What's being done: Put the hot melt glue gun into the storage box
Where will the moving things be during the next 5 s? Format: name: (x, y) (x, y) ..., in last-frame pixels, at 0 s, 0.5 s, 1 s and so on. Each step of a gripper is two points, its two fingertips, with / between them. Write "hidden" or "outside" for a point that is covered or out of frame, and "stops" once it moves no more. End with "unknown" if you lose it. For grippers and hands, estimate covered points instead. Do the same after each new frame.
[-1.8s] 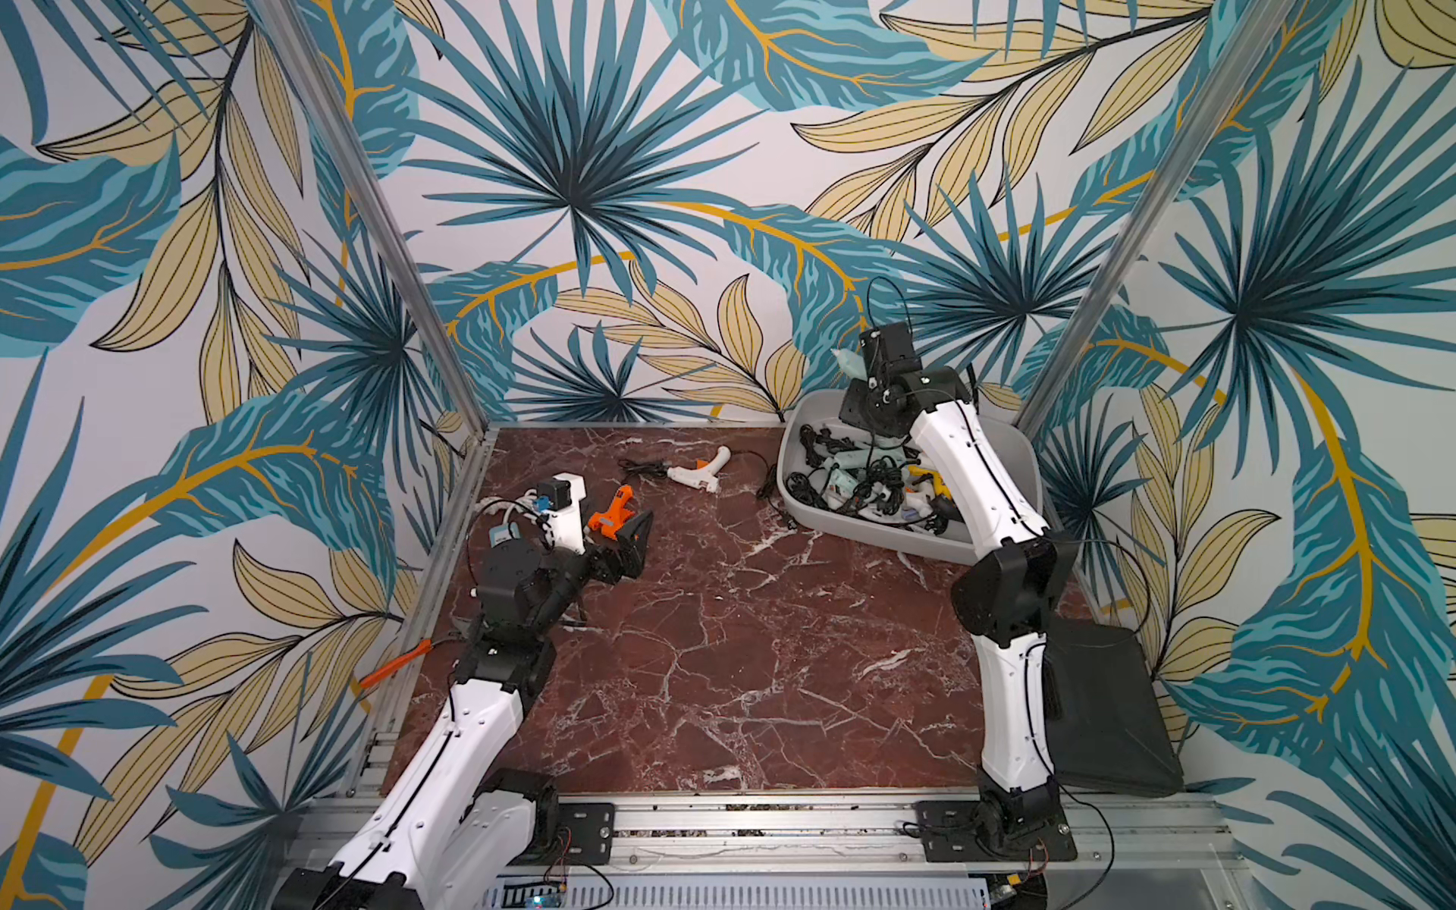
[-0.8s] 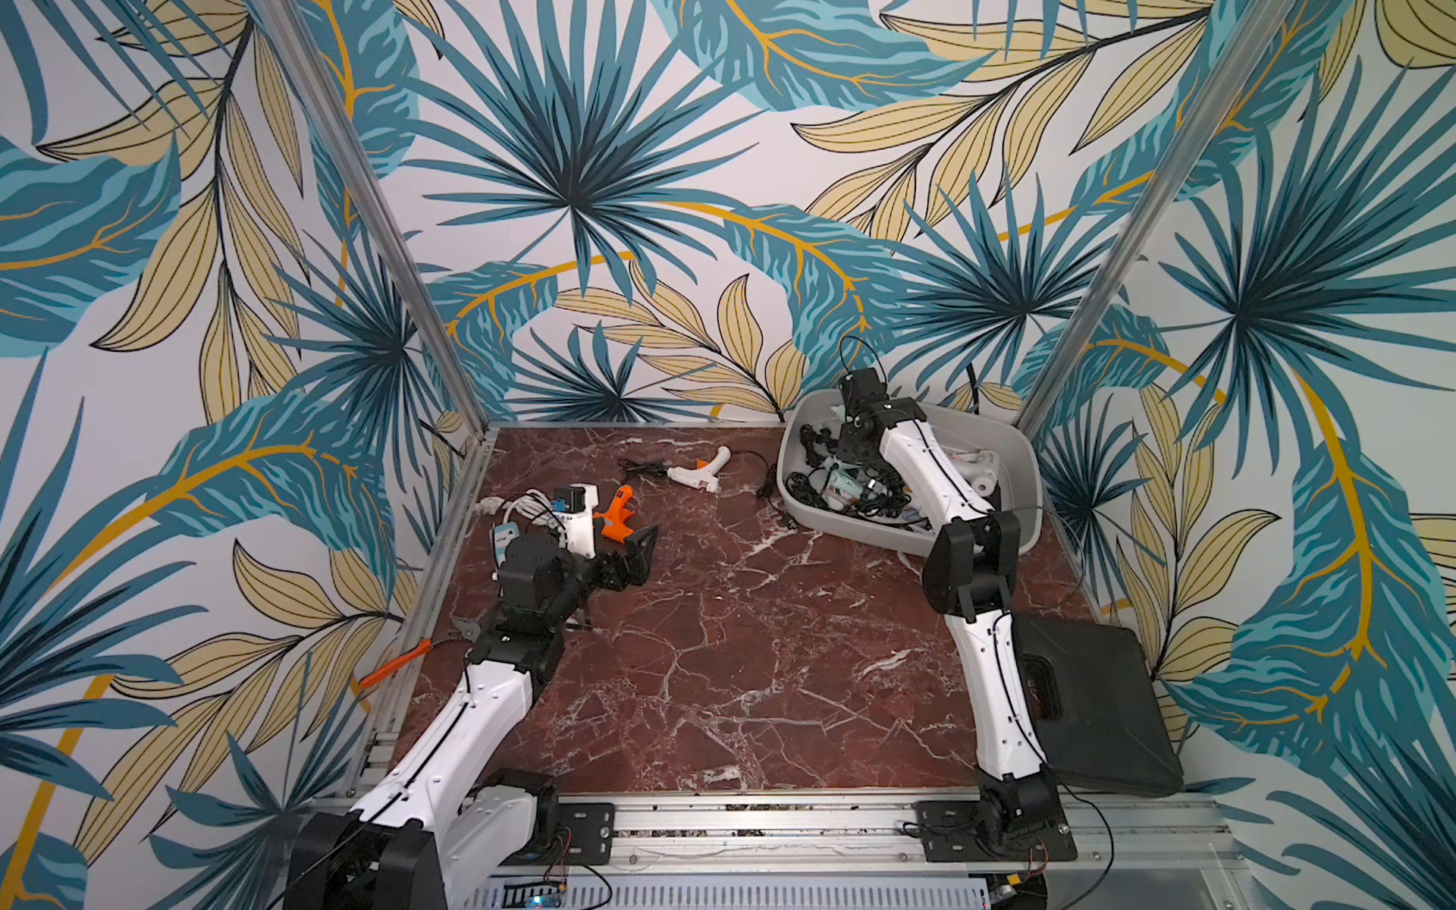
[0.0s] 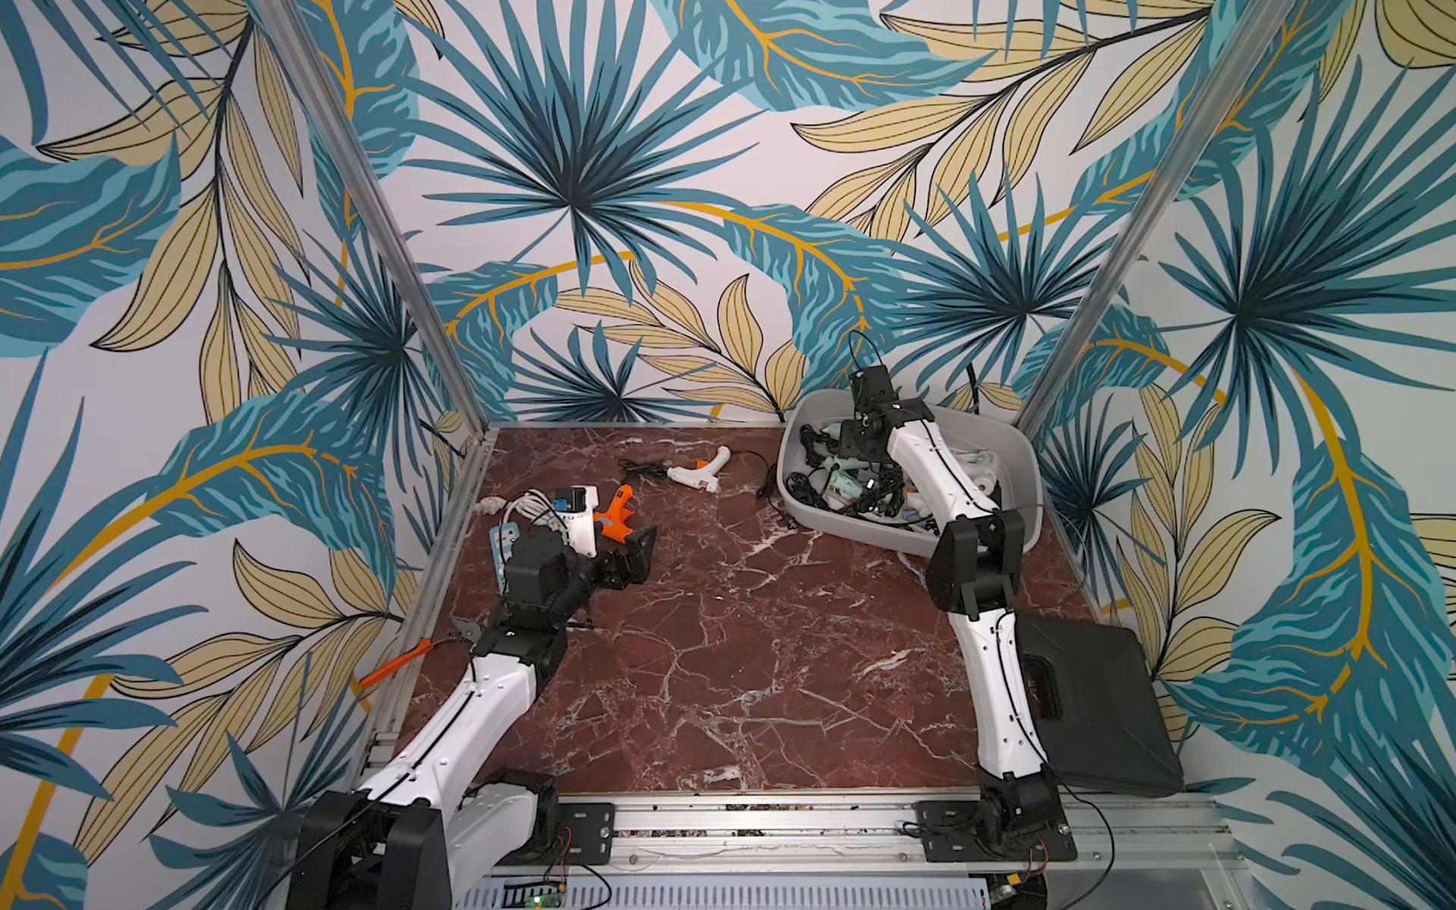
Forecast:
orange glue gun: (612, 512) (612, 512) (612, 512) hidden hidden hidden hidden hidden hidden (676, 478) (710, 485)
robot's left gripper: (601, 525)/(653, 530) (584, 517)/(640, 512) (592, 516)/(645, 507) (589, 548)/(633, 525) (608, 540)/(641, 519) (609, 545)/(635, 529) (609, 543)/(622, 534) (595, 535)/(611, 527) (591, 516)/(609, 510) (650, 508)/(669, 507) (685, 513)/(702, 514)
robot's right gripper: (848, 447)/(879, 451) (853, 427)/(905, 434) (862, 475)/(915, 487) (869, 483)/(922, 501) (863, 489)/(914, 508) (861, 494)/(912, 513) (859, 494)/(908, 514) (835, 499)/(878, 521) (802, 481)/(837, 504) (758, 478)/(784, 498) (731, 475)/(748, 494)

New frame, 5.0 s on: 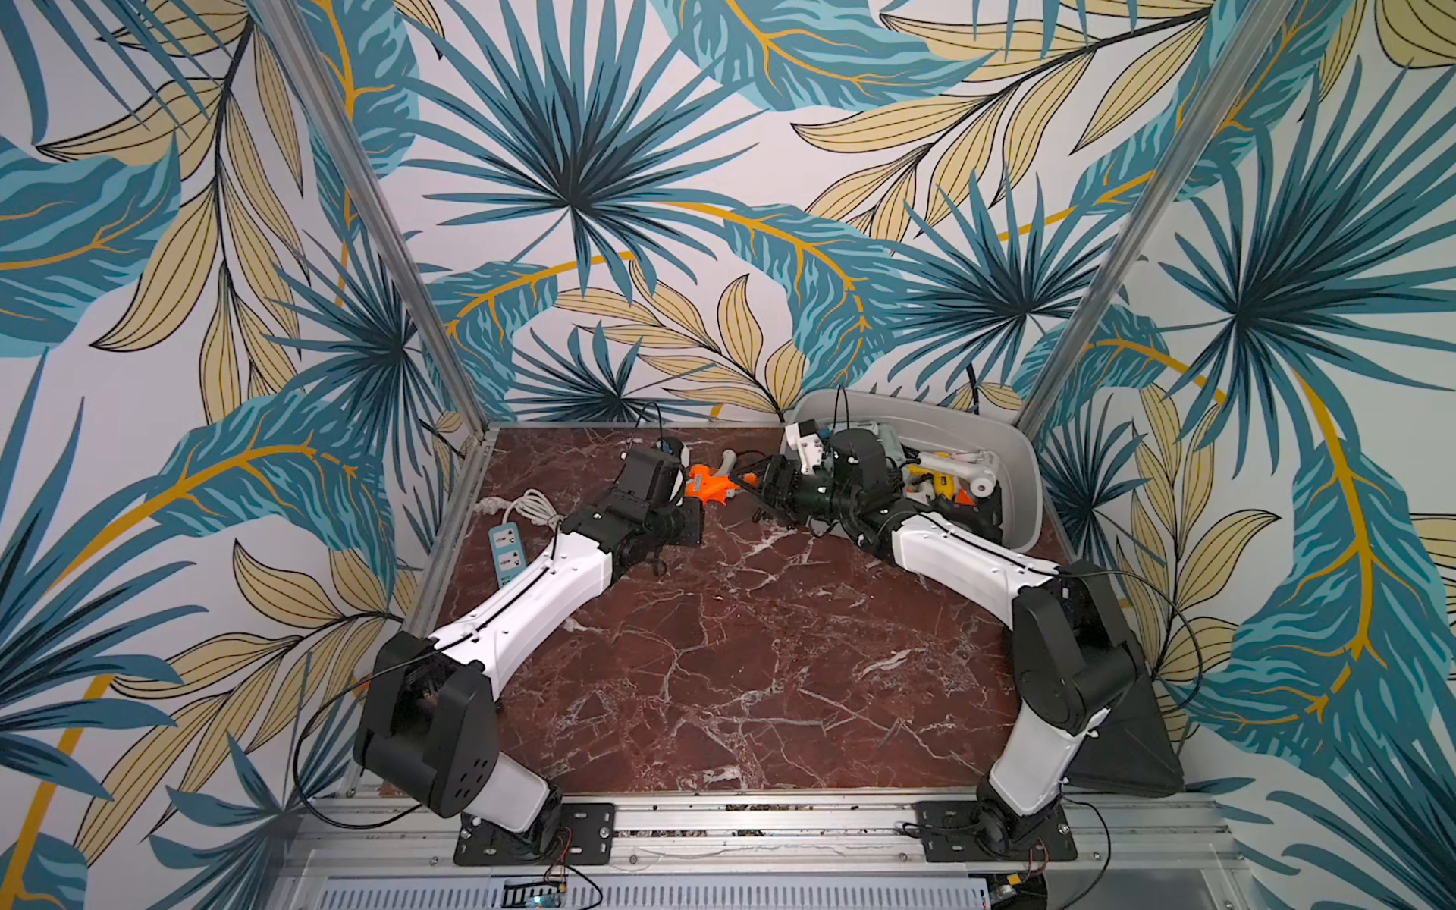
orange glue gun: (710, 485) (714, 485) (714, 485) (714, 485) (725, 479) (749, 469) (800, 448) (808, 462) stops
robot's left gripper: (685, 513)/(702, 514) (689, 514)/(707, 516) (691, 514)/(708, 515) (693, 514)/(711, 516) (690, 514)/(717, 517) (649, 490)/(708, 493) (609, 509)/(666, 498) (610, 509)/(664, 496) (620, 515)/(672, 501) (627, 517)/(678, 504) (646, 483)/(696, 473)
robot's right gripper: (731, 475)/(748, 494) (730, 471)/(742, 486) (729, 470)/(739, 483) (726, 470)/(735, 480) (728, 471)/(734, 478) (769, 433)/(775, 441) (825, 404)/(832, 411) (817, 435)/(825, 441) (820, 439)/(827, 445) (811, 447)/(824, 459) (821, 453)/(848, 475)

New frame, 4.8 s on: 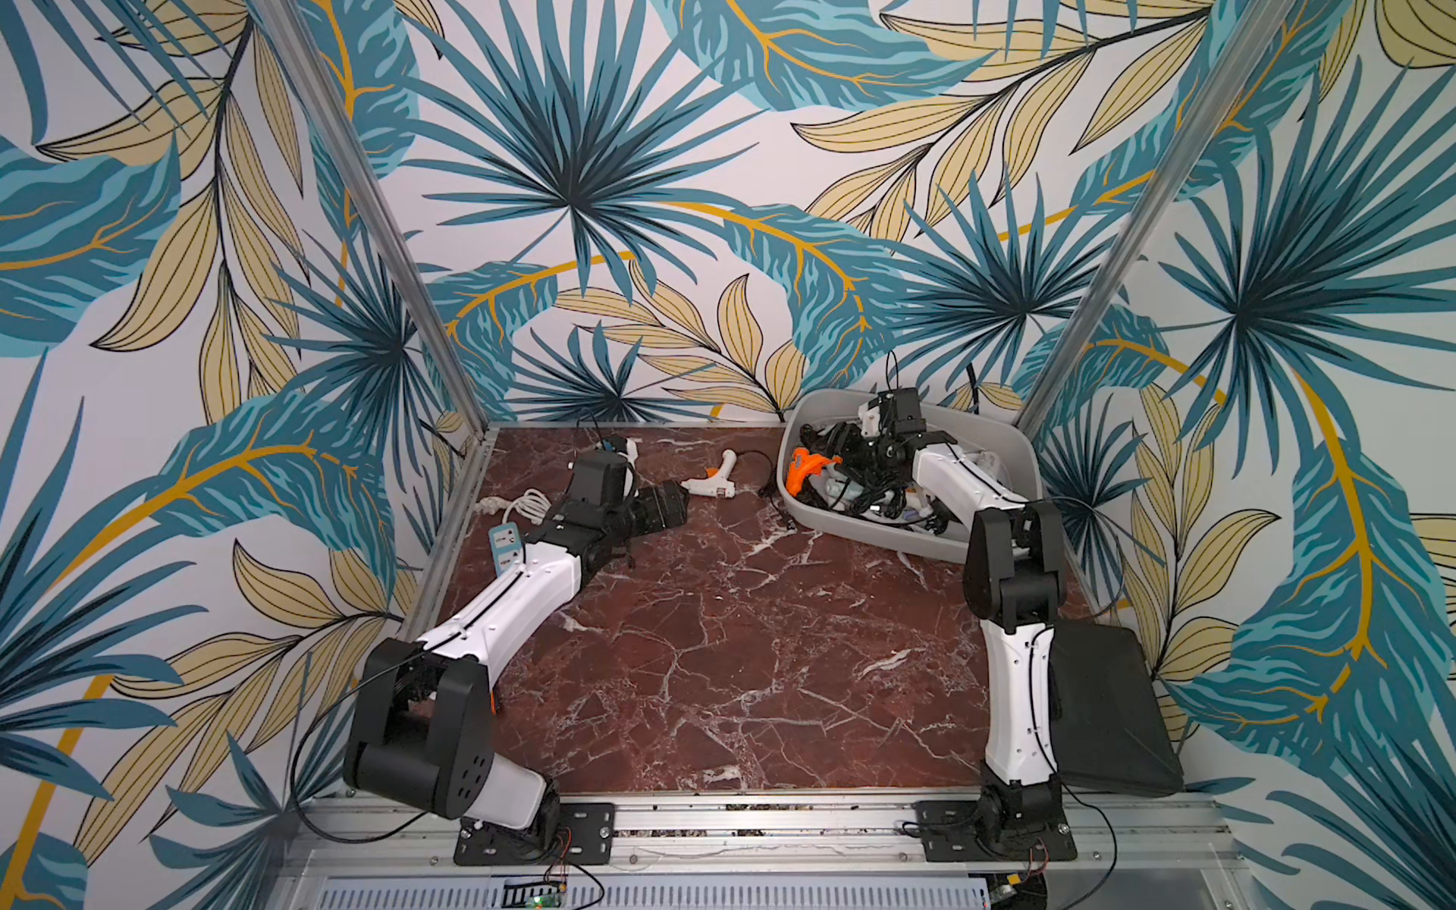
white glue gun: (714, 480) (714, 480) (714, 480) (714, 480) (714, 480) (714, 482) (717, 500) (710, 505) (694, 504) (693, 490) (697, 489)
robot's left gripper: (637, 505)/(687, 494) (665, 469)/(711, 461) (698, 465)/(737, 463) (714, 461)/(742, 460) (721, 455)/(744, 452) (722, 465)/(738, 464) (714, 478)/(732, 476) (714, 478)/(724, 476) (688, 464)/(698, 458) (693, 460)/(700, 452) (695, 450)/(702, 442)
robot's right gripper: (814, 447)/(835, 466) (836, 466)/(866, 490) (847, 485)/(884, 510) (847, 488)/(887, 514) (854, 484)/(895, 509) (862, 481)/(904, 508) (866, 481)/(909, 508) (866, 483)/(910, 511) (828, 487)/(864, 505) (745, 501)/(769, 509) (701, 487)/(724, 487)

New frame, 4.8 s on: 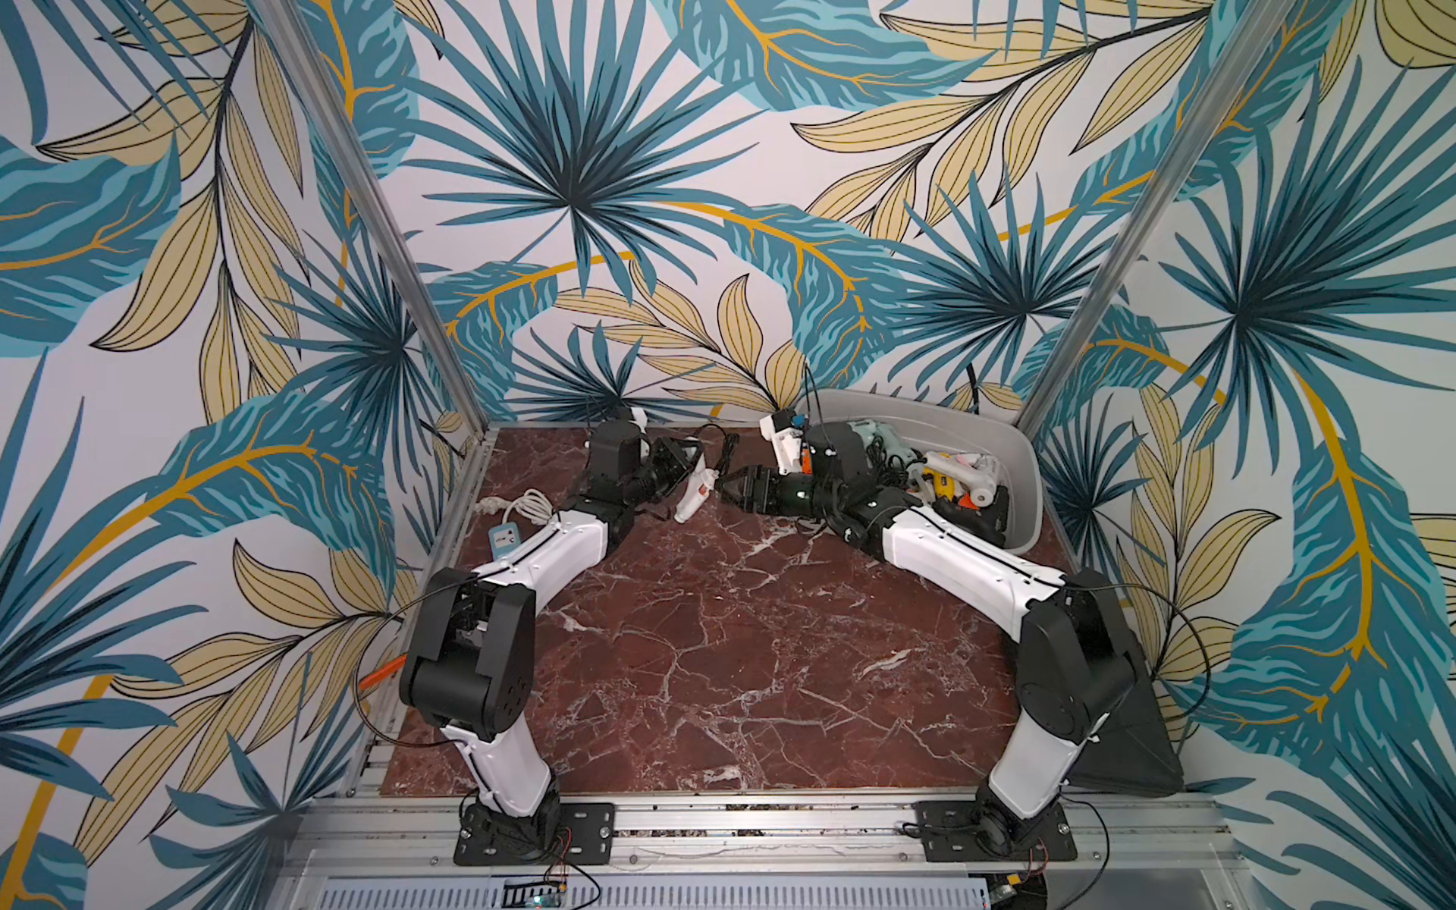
white glue gun: (694, 489) (703, 489) (710, 489) (798, 412) hidden hidden hidden (909, 488) (915, 491) stops
robot's left gripper: (694, 453)/(701, 445) (700, 450)/(707, 443) (706, 450)/(718, 437) (666, 433)/(696, 408) (572, 477)/(618, 449) (541, 526)/(589, 494) (505, 557)/(556, 521) (488, 572)/(543, 536) (493, 563)/(552, 538) (518, 570)/(577, 561) (540, 557)/(597, 556)
robot's right gripper: (715, 485)/(738, 487) (696, 486)/(718, 485) (704, 479)/(715, 478) (789, 443)/(804, 441) (926, 403)/(944, 401) (932, 444)/(946, 439) (916, 485)/(928, 479) (889, 491)/(936, 478) (918, 509)/(984, 516) (940, 551)/(1003, 566) (922, 549)/(982, 558)

